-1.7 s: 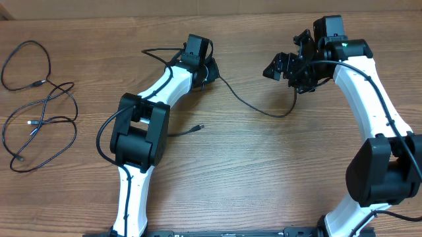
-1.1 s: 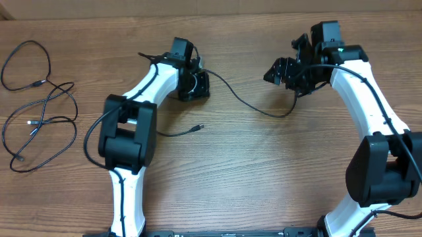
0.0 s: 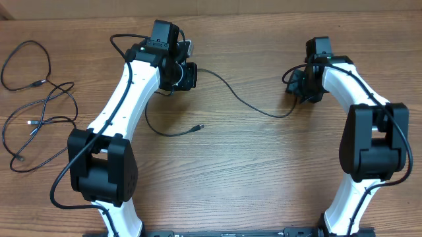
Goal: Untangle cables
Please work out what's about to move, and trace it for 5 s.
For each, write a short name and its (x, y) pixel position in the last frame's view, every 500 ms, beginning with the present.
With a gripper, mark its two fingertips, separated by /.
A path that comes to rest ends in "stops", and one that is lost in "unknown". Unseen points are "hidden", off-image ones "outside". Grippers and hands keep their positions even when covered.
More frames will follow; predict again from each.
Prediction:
black USB cable: (219, 101) (217, 101) (214, 101) (214, 96) (214, 90) (214, 85) (214, 81) (212, 78) (170, 67) (85, 58) (33, 79)
robot's left gripper: (193, 83)/(193, 83) (191, 84)/(191, 84) (190, 85)/(197, 84) (183, 77)/(210, 79) (201, 68)/(225, 80) (205, 77)/(219, 99) (212, 72)/(222, 90) (209, 80)/(209, 80) (158, 24)/(158, 24) outside outside
robot's right gripper: (289, 90)/(302, 95) (294, 98)/(294, 98) (281, 86)/(281, 86) (276, 56)/(276, 56) (269, 54)/(269, 54) (268, 54)/(268, 54) (268, 54)/(268, 54) (269, 52)/(272, 56) (274, 50)/(295, 64) (275, 54)/(296, 68) (275, 56)/(297, 70)

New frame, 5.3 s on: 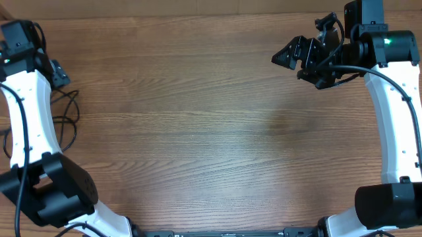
robot's left gripper: (18, 98)/(53, 82) (13, 71)/(51, 50) (49, 66)/(91, 56) (66, 76)/(103, 65) (70, 71)/(102, 57) (75, 68)/(103, 51) (82, 69)/(106, 50) (73, 80)/(99, 59) (71, 86)/(98, 66) stops
robot's right gripper: (275, 61)/(297, 74) (273, 64)/(298, 75) (305, 68)/(342, 74) (317, 73)/(358, 78) (316, 78)/(357, 82) (318, 70)/(359, 67) (302, 108)/(338, 101) (295, 133)/(327, 126) (294, 136)/(326, 130) stops

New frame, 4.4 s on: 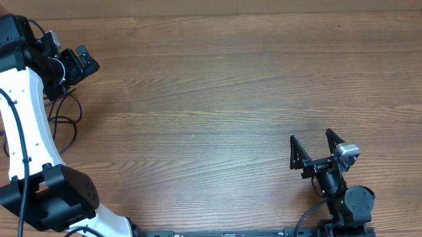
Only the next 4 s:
robot's left gripper: (71, 86)/(98, 66) (71, 86)/(98, 66) (83, 120)/(112, 101) (105, 142)/(131, 127) (113, 123)/(144, 123) (116, 131)/(152, 135) (111, 137)/(148, 140) stops

